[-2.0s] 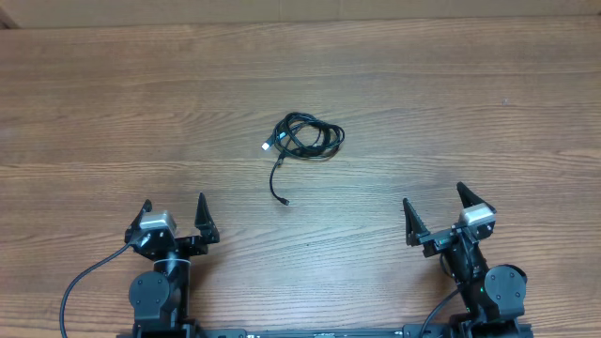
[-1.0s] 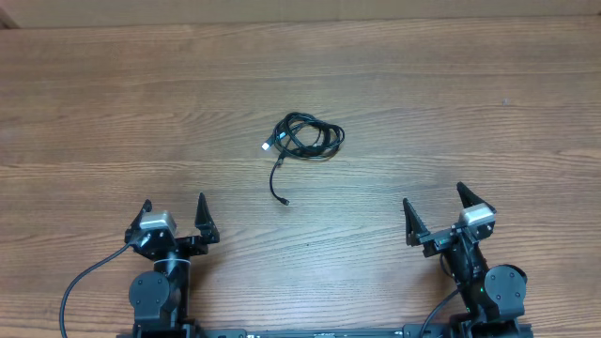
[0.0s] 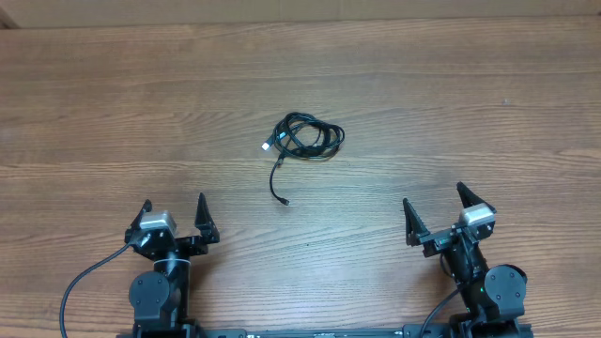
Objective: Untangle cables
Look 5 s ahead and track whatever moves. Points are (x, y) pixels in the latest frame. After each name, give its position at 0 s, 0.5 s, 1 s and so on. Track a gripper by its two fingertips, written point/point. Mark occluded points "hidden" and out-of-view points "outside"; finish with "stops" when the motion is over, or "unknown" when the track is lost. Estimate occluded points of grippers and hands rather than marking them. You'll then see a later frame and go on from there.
robot's left gripper: (153, 202)/(201, 195) (153, 202)/(201, 195) (152, 202)/(201, 195) (153, 202)/(201, 195) (153, 201)/(201, 194) (128, 201)/(184, 194) (125, 176)/(187, 175) (175, 158)/(225, 157) (201, 157)/(244, 154) (208, 164)/(244, 158) (229, 171)/(229, 171)

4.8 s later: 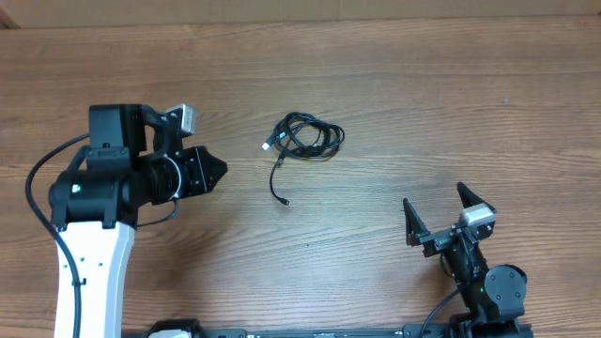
black cable bundle: (304, 142) (304, 142) (304, 142) (305, 143) (307, 155) (305, 164) stops
robot's left gripper: (223, 168)/(226, 167) (237, 170)/(245, 169) (266, 149)/(282, 146) (288, 139)/(299, 136) (301, 155)/(302, 155) (284, 153)/(299, 151) (280, 134)/(296, 137) (284, 143)/(301, 147) (285, 143)/(300, 147) (291, 144)/(295, 145) (295, 143)/(295, 143)

